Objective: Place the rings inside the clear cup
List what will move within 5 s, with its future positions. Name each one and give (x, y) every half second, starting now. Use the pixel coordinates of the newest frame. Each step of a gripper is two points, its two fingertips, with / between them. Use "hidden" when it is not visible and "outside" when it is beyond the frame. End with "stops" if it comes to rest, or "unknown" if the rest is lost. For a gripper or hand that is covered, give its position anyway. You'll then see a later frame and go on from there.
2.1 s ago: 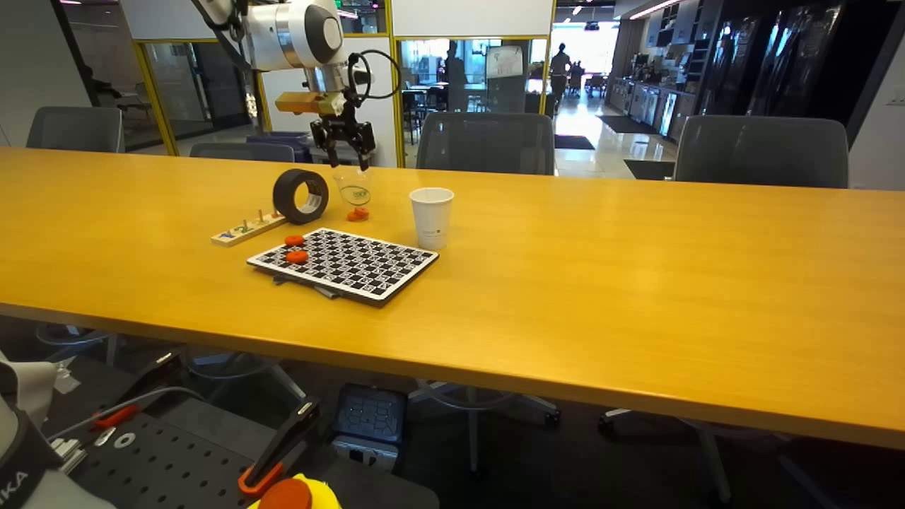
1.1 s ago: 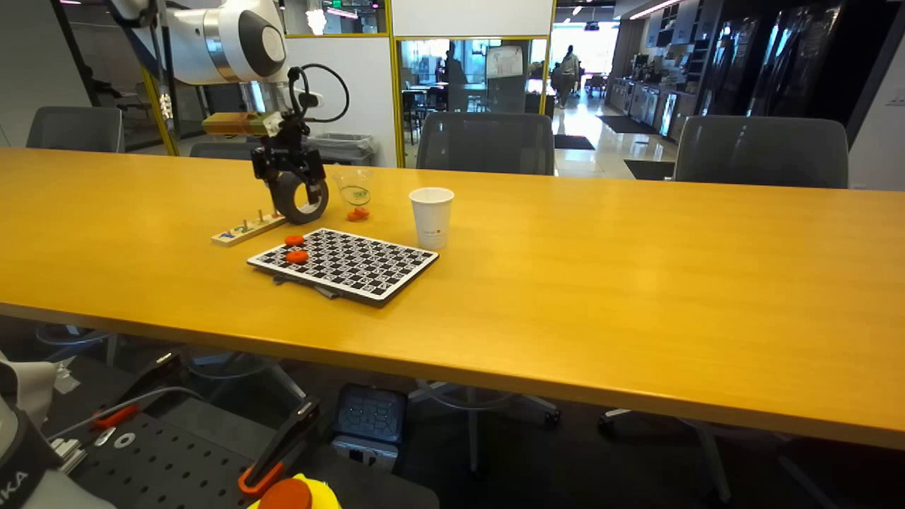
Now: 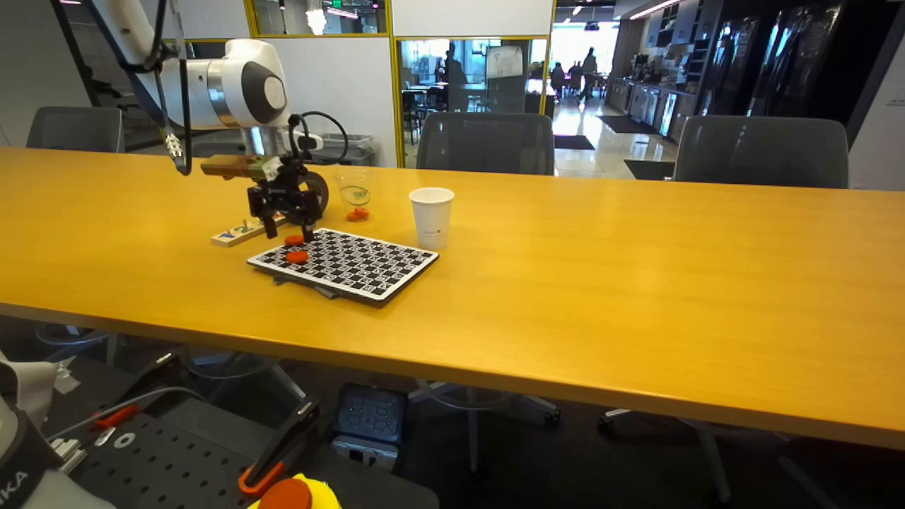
orange ring: (294, 240) (294, 240) (293, 240) (293, 240) (298, 215) (315, 184) (338, 170) (356, 202) (360, 210) stops
gripper: (309, 241)/(274, 237) (310, 240)/(276, 237) (308, 242)/(281, 239) (303, 243)/(288, 241) (307, 224)/(292, 222) (326, 177)/(310, 176) (349, 170)/(334, 170) (357, 173)/(339, 172) (361, 172)/(328, 171) (328, 189)/(294, 189) (303, 224)/(269, 222)

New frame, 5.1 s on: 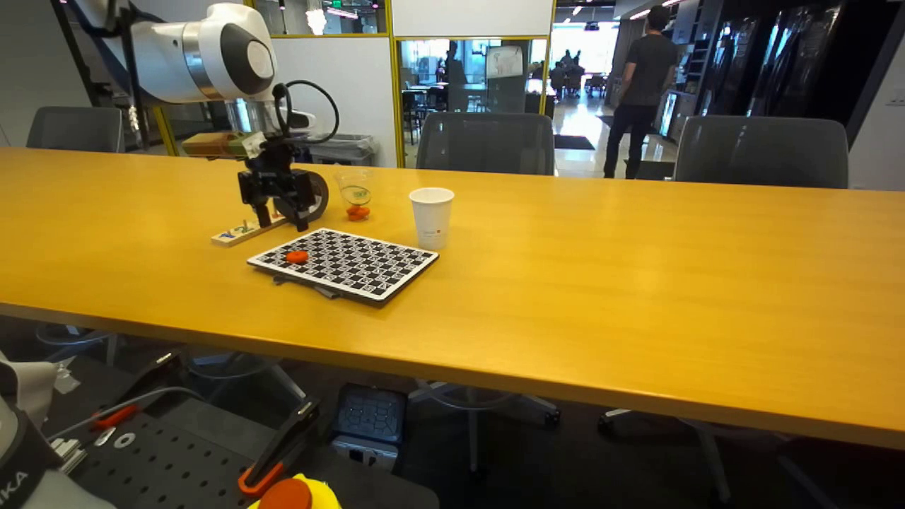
orange ring: (297, 257) (297, 257) (297, 257) (297, 257) (297, 257) (297, 257) (297, 256) (309, 231) (329, 192) (343, 184) (353, 197)
gripper: (303, 228)/(268, 226) (306, 251)/(273, 244) (307, 256)/(275, 247) (308, 261)/(277, 251) (312, 262)/(281, 251) (313, 260)/(284, 250) (307, 259)/(293, 254) (318, 236)/(304, 232) (340, 187)/(325, 185) (357, 176)/(342, 175) (364, 174)/(350, 173)

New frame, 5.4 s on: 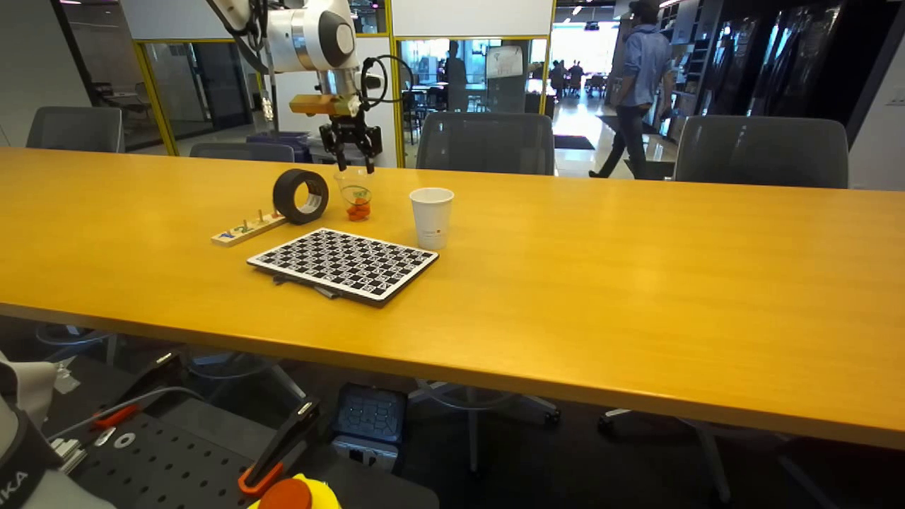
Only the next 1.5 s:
gripper: (371, 172)/(345, 171) (367, 154)/(333, 156) (340, 151)/(298, 156) (316, 141)/(265, 144)

